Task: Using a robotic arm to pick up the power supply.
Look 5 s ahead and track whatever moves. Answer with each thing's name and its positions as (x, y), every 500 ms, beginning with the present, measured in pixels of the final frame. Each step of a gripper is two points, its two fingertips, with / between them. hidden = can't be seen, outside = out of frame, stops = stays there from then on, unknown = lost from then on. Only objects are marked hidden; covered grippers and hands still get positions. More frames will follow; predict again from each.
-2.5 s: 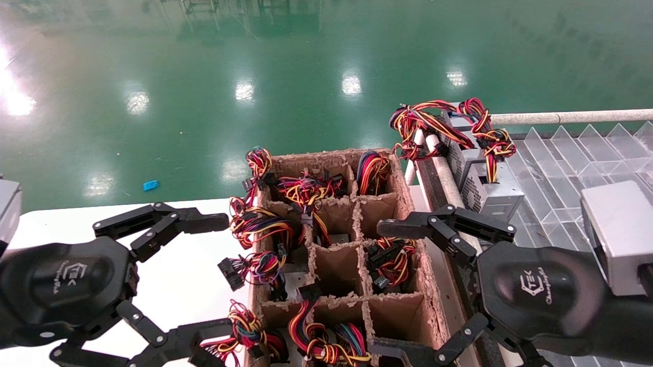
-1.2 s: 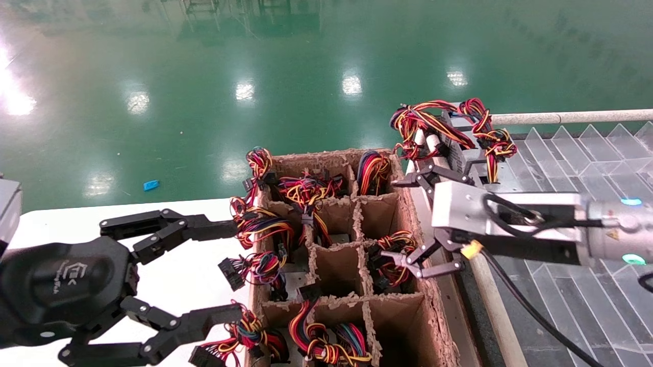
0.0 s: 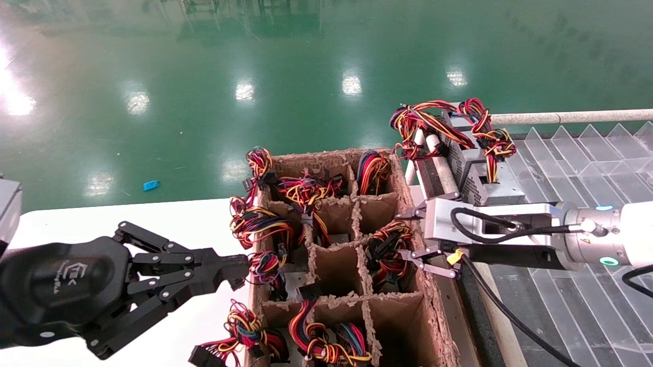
grey power supply with coloured cables: (389, 282) (388, 275) (387, 268) (434, 240) (481, 211) (512, 197) (521, 205) (529, 212) (530, 219) (519, 224) (512, 227)
robot's right gripper: (401, 265)/(403, 234) (399, 257)/(399, 246) (391, 225)/(391, 221) (411, 121)/(411, 117) (500, 42)/(501, 37) (600, 82)/(602, 78) (633, 121)/(634, 117) (594, 147)/(596, 144) (563, 133)/(564, 130) (545, 139)/(546, 136) (537, 150)/(538, 147)

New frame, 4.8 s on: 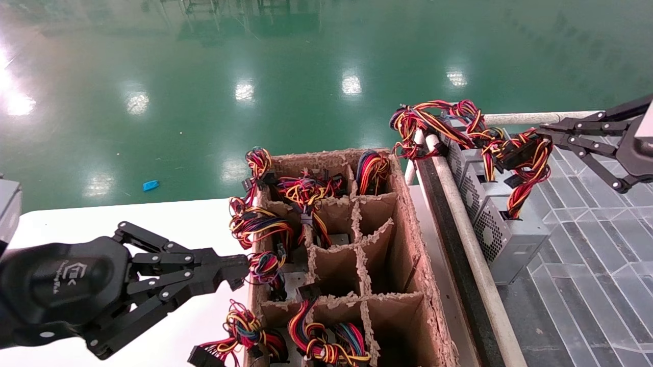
robot's left gripper: (249, 271)/(249, 267) (249, 271)/(249, 267) (249, 271)/(249, 267) (249, 271)/(249, 267) (249, 272)/(249, 266) (248, 281)/(248, 258) (242, 304)/(241, 240) (232, 322)/(232, 228) (229, 327)/(229, 225) stops
robot's right gripper: (539, 148)/(540, 145) (533, 151)/(534, 147) (508, 149)/(515, 135) (472, 178)/(488, 138) (439, 229)/(455, 168) (411, 276)/(422, 204) (387, 331)/(391, 244) (377, 365)/(378, 266) (379, 360)/(380, 263) stops

